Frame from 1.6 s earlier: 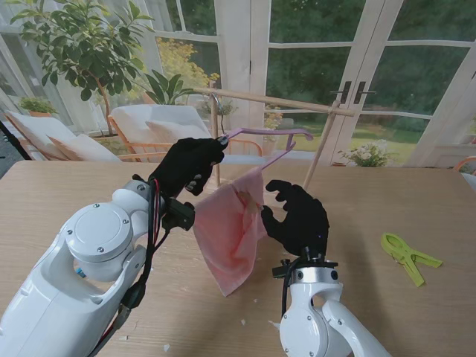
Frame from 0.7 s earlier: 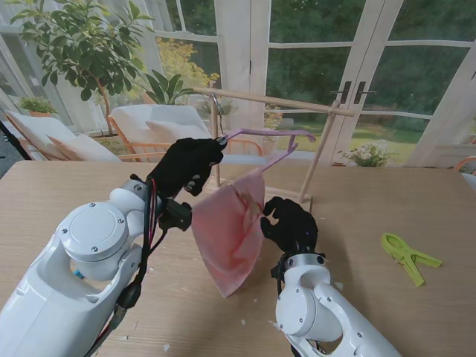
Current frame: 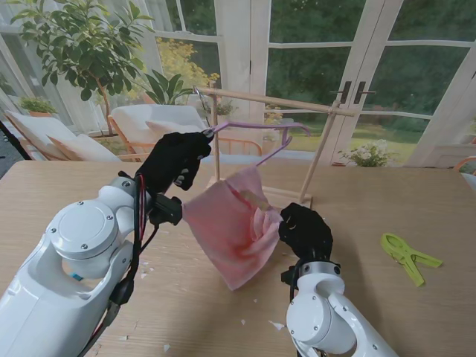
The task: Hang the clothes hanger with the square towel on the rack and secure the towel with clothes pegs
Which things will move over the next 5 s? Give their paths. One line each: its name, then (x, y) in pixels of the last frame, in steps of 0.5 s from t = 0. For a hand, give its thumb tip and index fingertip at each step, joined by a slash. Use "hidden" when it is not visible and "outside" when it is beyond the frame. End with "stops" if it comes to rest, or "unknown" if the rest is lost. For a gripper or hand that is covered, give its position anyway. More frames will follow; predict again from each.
purple clothes hanger: (225, 152) (220, 146) (221, 147) (231, 154) (237, 159) (241, 161) (241, 161) (241, 162) (240, 165) (238, 174) (231, 173)
pink square towel: (231, 224) (229, 223) (227, 225) (228, 228) (231, 231) (233, 233) (233, 233) (232, 233) (231, 234) (230, 235) (233, 230)
left robot hand: (211, 133)/(207, 141) (205, 128)/(201, 136) (208, 128)/(204, 137) (220, 135)/(215, 143) (228, 141)/(223, 147) (234, 143)/(228, 150) (234, 142)/(228, 150) (234, 144)/(226, 149) (234, 149)/(225, 151) (230, 162)/(221, 160) (218, 160)/(210, 158)
right robot hand: (281, 223)/(282, 213) (287, 235)/(289, 223) (285, 236)/(289, 217) (270, 222)/(277, 196) (251, 204)/(264, 190) (239, 203)/(264, 187) (257, 197)/(269, 187) (255, 194)/(265, 184) (255, 187)/(264, 179) (263, 174)/(273, 172) (284, 173)/(294, 173)

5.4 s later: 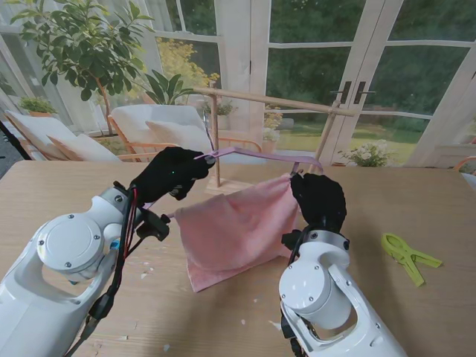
purple clothes hanger: (229, 173) (226, 167) (224, 157) (223, 152) (223, 149) (222, 146) (220, 150) (224, 156) (228, 161) stops
pink square towel: (234, 229) (234, 227) (232, 223) (231, 221) (231, 220) (230, 219) (226, 221) (226, 224) stops
left robot hand: (213, 160)/(205, 158) (208, 152)/(201, 151) (207, 141)/(200, 139) (202, 135)/(195, 134) (198, 131)/(192, 130) (195, 127)/(190, 128) (198, 133)/(192, 130) (208, 143)/(200, 138) (215, 150)/(206, 145) stops
right robot hand: (295, 176)/(304, 176) (286, 179)/(298, 181) (302, 190)/(312, 185) (302, 206)/(303, 186) (292, 216)/(295, 194) (285, 220)/(291, 206) (305, 215)/(310, 194) (320, 204)/(327, 174) (347, 216)/(354, 184) (385, 244)/(393, 216) (411, 262)/(422, 238)

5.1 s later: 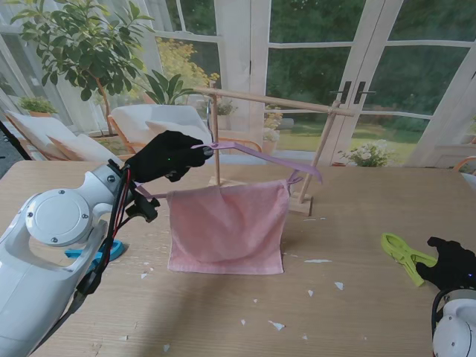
purple clothes hanger: (225, 163) (226, 164) (227, 165) (227, 165) (227, 165) (227, 163) (227, 160) (230, 153) (233, 150) (233, 153) (233, 158)
pink square towel: (227, 228) (228, 228) (228, 229) (228, 229) (228, 228) (228, 228) (228, 225) (230, 221) (235, 218) (234, 219) (233, 222)
green clothes peg: (409, 257) (409, 257) (409, 257) (411, 259) (413, 261) (401, 250) (375, 234) (334, 222) (303, 219) (295, 205) (296, 191)
left robot hand: (211, 152)/(203, 147) (212, 153)/(204, 148) (213, 154)/(204, 148) (213, 154)/(205, 148) (213, 153)/(205, 148) (212, 152)/(203, 147) (212, 147)/(204, 143) (217, 139)/(207, 136) (221, 135)/(209, 132) (223, 141)/(210, 136) (228, 148)/(213, 140)
right robot hand: (418, 266)/(428, 242) (407, 272)/(427, 241) (406, 278)/(425, 248) (412, 282)/(426, 252) (417, 286)/(430, 256) (409, 276)/(419, 246) (387, 262)/(393, 228) (352, 251)/(354, 212) (321, 250)/(322, 210) (315, 235)/(317, 195) (318, 219)/(315, 178)

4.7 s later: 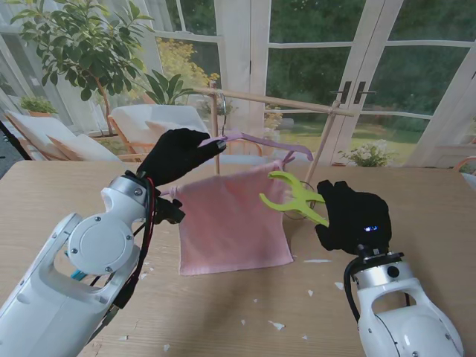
purple clothes hanger: (232, 155) (234, 160) (238, 163) (239, 163) (238, 161) (238, 161) (240, 163) (244, 168) (246, 170) (249, 171) (250, 171)
pink square towel: (233, 220) (233, 224) (233, 226) (234, 227) (233, 228) (234, 229) (235, 230) (238, 232) stops
green clothes peg: (297, 198) (295, 187) (294, 188) (292, 187) (291, 184) (293, 181) (299, 185) (303, 193) (305, 197) (308, 200) (310, 206)
left robot hand: (225, 145)/(210, 138) (230, 150)/(214, 141) (235, 152)/(219, 144) (236, 150)/(220, 142) (234, 146)/(217, 140) (233, 147)/(218, 140) (237, 152)/(222, 144) (240, 159)/(227, 149) (242, 163)/(228, 153) (243, 161)/(231, 152) (246, 159)/(233, 150)
right robot hand: (318, 228)/(320, 187) (318, 213)/(312, 173) (310, 212)/(303, 173) (298, 213)/(299, 168) (286, 211)/(300, 160) (285, 199)/(307, 150) (278, 188)/(299, 138) (259, 178)/(275, 131) (262, 169)/(265, 146) (256, 169)/(257, 150) (249, 168)/(257, 151)

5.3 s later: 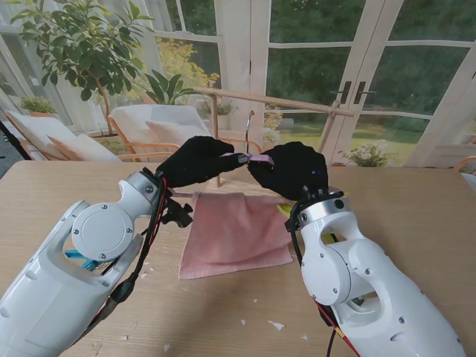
purple clothes hanger: (251, 171) (255, 171) (259, 170) (266, 168) (274, 167) (278, 166) (277, 165) (275, 165) stops
pink square towel: (240, 234) (244, 231) (246, 229) (250, 228) (254, 225) stops
green clothes peg: (310, 216) (313, 216) (315, 217) (320, 218) (328, 216) (332, 216) (331, 215) (329, 215) stops
left robot hand: (248, 158)/(234, 150) (245, 157)/(240, 148) (232, 153)/(234, 134) (198, 154)/(201, 124) (145, 182)/(144, 153) (98, 221)/(94, 196) (79, 256)/(77, 226) (80, 276)/(81, 239) (83, 280)/(82, 242) (81, 282)/(77, 246) (80, 283)/(73, 249)
right robot hand: (250, 164)/(261, 155) (251, 163)/(264, 155) (253, 161)/(266, 155) (261, 158)/(274, 153) (272, 156)/(286, 151) (277, 154)/(291, 150) (275, 154)/(290, 149) (273, 155)/(287, 149) stops

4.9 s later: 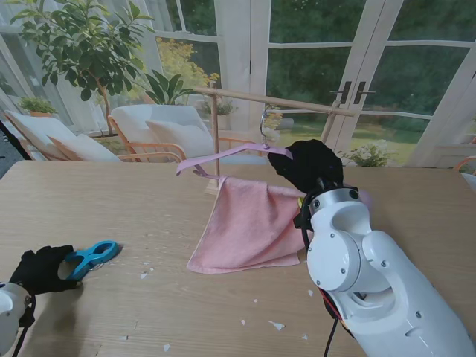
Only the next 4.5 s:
purple clothes hanger: (273, 166) (273, 166) (275, 165) (278, 162) (277, 158) (273, 158) (266, 160) stops
blue clothes peg: (89, 259) (90, 257) (101, 249) (127, 230) (158, 205) (182, 190) (194, 183) (199, 176) (201, 179) (202, 184)
left robot hand: (80, 284)/(73, 249) (80, 281)/(74, 248) (88, 274)/(85, 239) (108, 253)/(113, 213) (135, 225)/(147, 182) (157, 208)/(171, 167) (169, 199)/(185, 163) (178, 194)/(196, 161) (185, 199)/(200, 160) (187, 203)/(197, 152)
right robot hand: (269, 155)/(283, 150) (269, 154)/(283, 150) (270, 153)/(284, 149) (270, 149)/(283, 145) (268, 145)/(281, 141) (263, 147)/(277, 142) (256, 148)/(269, 143) (249, 149)/(263, 144) stops

